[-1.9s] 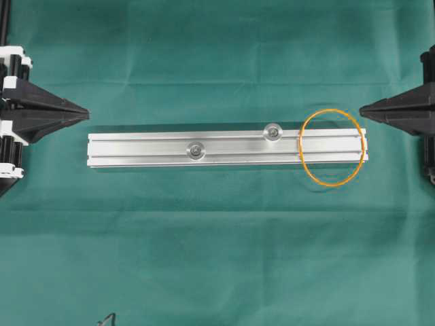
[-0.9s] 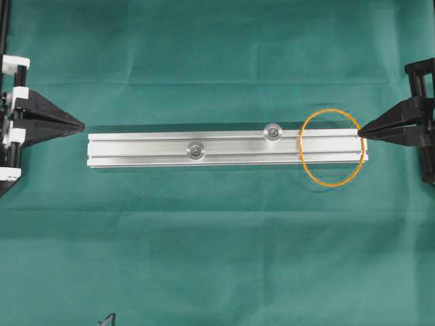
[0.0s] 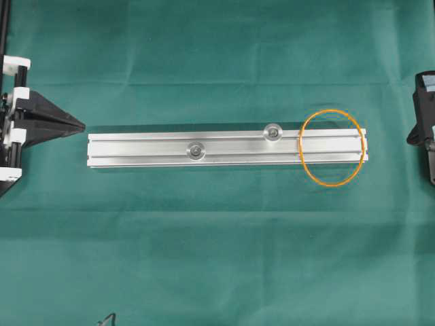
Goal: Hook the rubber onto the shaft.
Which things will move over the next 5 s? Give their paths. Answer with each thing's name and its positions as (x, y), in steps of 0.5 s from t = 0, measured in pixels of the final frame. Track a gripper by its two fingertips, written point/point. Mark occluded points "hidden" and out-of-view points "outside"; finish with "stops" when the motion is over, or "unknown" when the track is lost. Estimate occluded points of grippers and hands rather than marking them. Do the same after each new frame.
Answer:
robot's right gripper: (413, 143)/(413, 142) (411, 140)/(411, 138) (411, 159)/(411, 120) (412, 164)/(410, 115) (397, 164)/(395, 114) (362, 164)/(361, 115) (358, 165)/(357, 116) (358, 166)/(357, 117) (352, 181)/(350, 133) (343, 194)/(340, 149) (338, 206)/(336, 163)

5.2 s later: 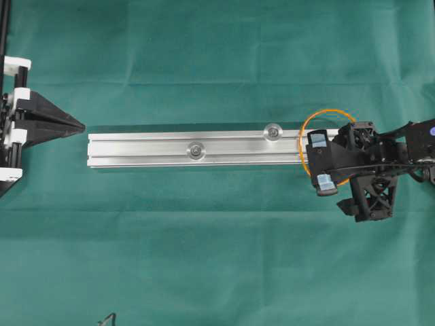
orange rubber ring: (332, 147) (332, 147) (332, 147) (333, 151) (335, 152) (343, 146) (346, 129) (345, 123) (345, 122) (337, 122) (305, 124)
robot's right gripper: (336, 209)/(333, 166) (331, 211)/(330, 170) (331, 208)/(330, 174) (336, 190)/(337, 187) (335, 190)/(335, 187) (352, 177)/(351, 174) (357, 162)/(357, 158) (357, 158)/(357, 154) (357, 156)/(357, 152) (352, 157)/(351, 153) (316, 158)/(316, 154)

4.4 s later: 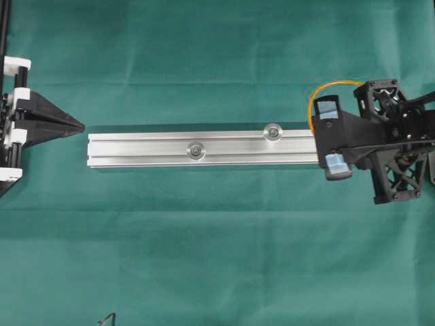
orange rubber ring: (344, 122) (311, 123) (284, 126) (280, 129) (276, 131) (275, 133) (275, 134) (275, 135) (276, 138) (276, 145) (276, 155)
robot's right gripper: (355, 156)/(355, 152) (325, 157)/(325, 153) (294, 160)/(294, 156) (293, 159)/(293, 155) (283, 163)/(283, 159) (281, 166)/(280, 163) (280, 167)/(280, 164) (280, 168)/(280, 165) (281, 171)/(280, 168) (277, 178)/(277, 174) (277, 190)/(276, 186)

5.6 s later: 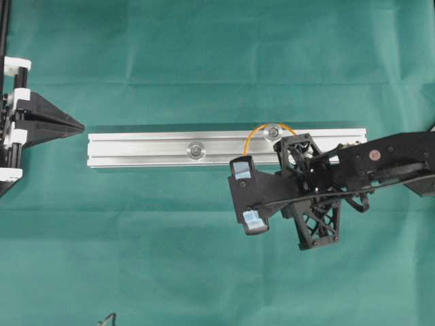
orange rubber ring: (275, 166) (277, 170) (274, 171) (267, 168) (259, 164) (252, 160) (249, 154) (248, 150) (247, 147) (246, 142) (243, 139)
robot's right gripper: (280, 204)/(279, 201) (280, 214)/(279, 210) (274, 216)/(274, 212) (253, 215)/(254, 212) (241, 204)/(242, 201) (217, 202)/(219, 199) (212, 190)/(214, 188) (208, 181)/(211, 180) (208, 180)/(211, 179) (206, 163)/(209, 162) (206, 153)/(209, 152)

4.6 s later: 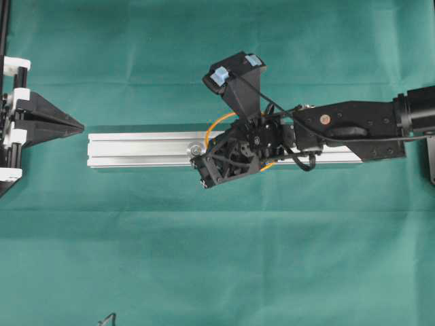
orange rubber ring: (245, 141) (243, 139) (238, 137) (234, 135) (233, 135) (232, 135) (230, 136) (229, 139) (228, 141) stops
robot's right gripper: (207, 159)/(209, 158) (204, 153)/(207, 152) (194, 153)/(197, 152) (184, 145)/(187, 144) (180, 147)/(183, 146) (182, 151)/(185, 150) (174, 155)/(177, 154) (175, 162)/(178, 161) (175, 165)/(178, 165) (178, 170)/(181, 170) (191, 170)/(194, 169)

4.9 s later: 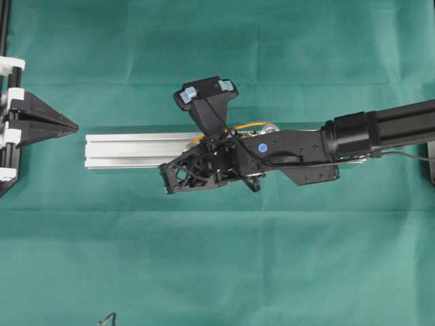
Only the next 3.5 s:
robot's right gripper: (189, 170)/(192, 170) (202, 168)/(205, 168) (214, 167)/(217, 166) (215, 166)/(218, 165) (207, 167)/(223, 162) (197, 167)/(233, 157) (195, 158)/(231, 149) (209, 132)/(249, 124)

